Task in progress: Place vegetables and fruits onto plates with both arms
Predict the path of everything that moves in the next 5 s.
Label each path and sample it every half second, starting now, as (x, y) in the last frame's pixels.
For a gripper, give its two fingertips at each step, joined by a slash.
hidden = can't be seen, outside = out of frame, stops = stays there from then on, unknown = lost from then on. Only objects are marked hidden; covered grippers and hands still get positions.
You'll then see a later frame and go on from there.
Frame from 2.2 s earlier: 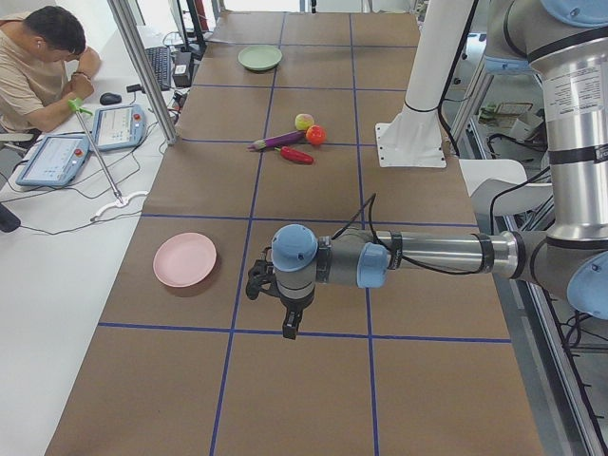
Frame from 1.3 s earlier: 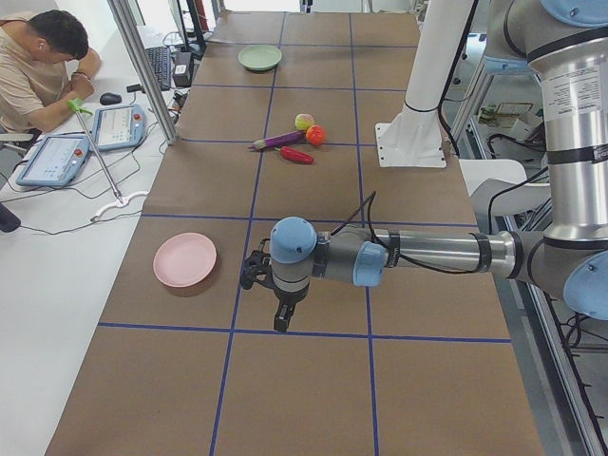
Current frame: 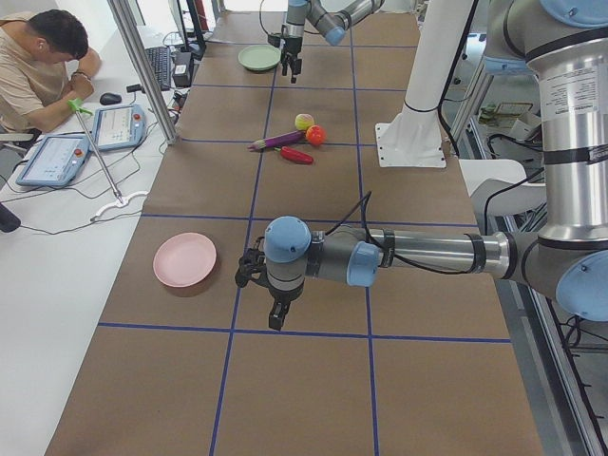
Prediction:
yellow peach: (304, 122) (304, 122) (304, 122) (304, 123) (301, 118) (291, 101) (282, 84) (278, 56) (275, 48) (274, 51) (272, 54)
robot's right gripper: (294, 85)/(286, 79) (303, 114)/(296, 103) (307, 126)/(300, 114) (305, 131)/(299, 118) (306, 130)/(301, 120) (301, 118)/(296, 109) (283, 90)/(280, 81) (280, 56)/(275, 50) (277, 52)/(272, 47) (274, 50)/(268, 43) (262, 56)/(259, 49)

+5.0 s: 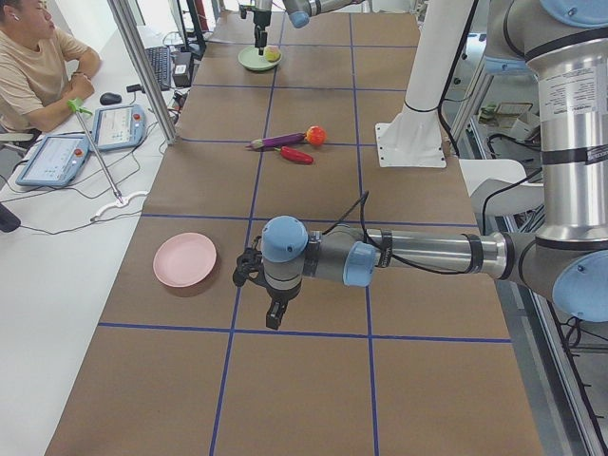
round red fruit: (315, 135) (315, 135) (315, 135) (316, 135) (316, 135) (316, 135) (316, 133) (299, 110) (274, 74) (265, 61) (258, 54)
robot's right gripper: (263, 57)/(259, 50) (274, 79)/(272, 71) (294, 109)/(294, 97) (302, 132)/(302, 118) (308, 140)/(309, 125) (314, 143)/(314, 128) (316, 144)/(316, 131) (304, 121)/(303, 110) (276, 82)/(273, 73) (263, 61)/(258, 54) (264, 61)/(257, 55)

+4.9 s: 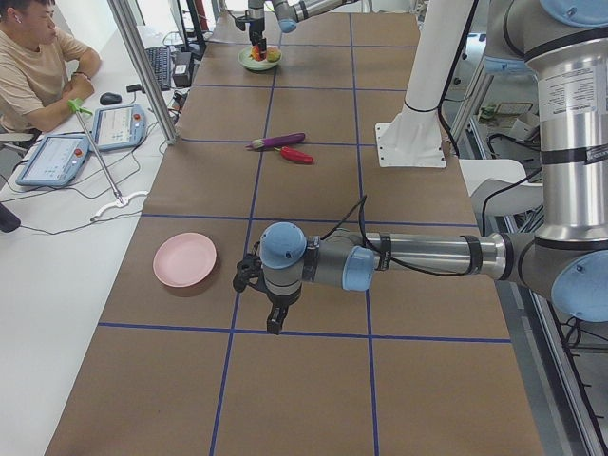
robot's left gripper: (278, 327)/(290, 295) (277, 326)/(289, 294) (271, 321)/(284, 289) (256, 306)/(270, 276) (217, 258)/(237, 232) (227, 215)/(245, 192) (267, 168)/(279, 148) (285, 156)/(293, 138) (283, 156)/(290, 141) (282, 162)/(287, 149) (283, 159)/(286, 152)
robot's right gripper: (264, 61)/(257, 55) (259, 55)/(253, 48) (263, 26)/(261, 18) (288, 16)/(288, 9) (301, 16)/(300, 9) stops

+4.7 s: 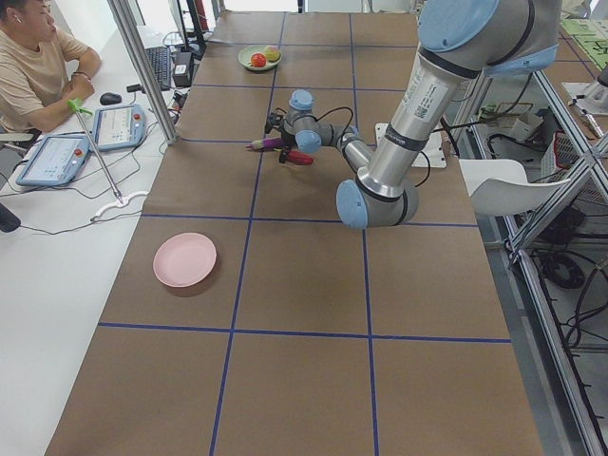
red chili pepper: (295, 155) (286, 156) (277, 157) (257, 172) (213, 218) (202, 239) (192, 260) (184, 275) stops
robot's left gripper: (282, 163)/(287, 150) (283, 157)/(286, 152) (276, 155)/(278, 149) (245, 167)/(249, 162) (199, 216)/(205, 212) (175, 245)/(184, 239) (169, 229)/(189, 214) (215, 180)/(226, 163) (258, 150)/(262, 133) (272, 147)/(272, 133) (272, 149)/(272, 141)

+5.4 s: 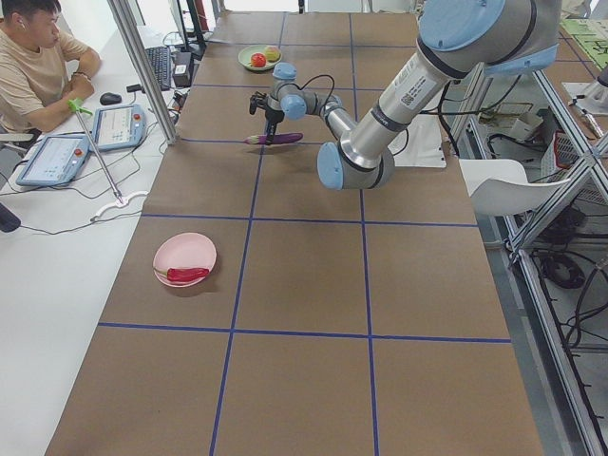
purple eggplant: (274, 139) (228, 169) (182, 200) (175, 216) (172, 231) (168, 245) (166, 256) stops
robot's left gripper: (267, 146)/(268, 140) (217, 155)/(222, 151) (169, 199)/(176, 196) (150, 241)/(158, 238) (152, 247)/(167, 241) (154, 234)/(174, 226) (154, 222)/(175, 205) (162, 245)/(182, 222) (191, 290)/(210, 262) (240, 319)/(255, 289) (250, 321)/(264, 289)

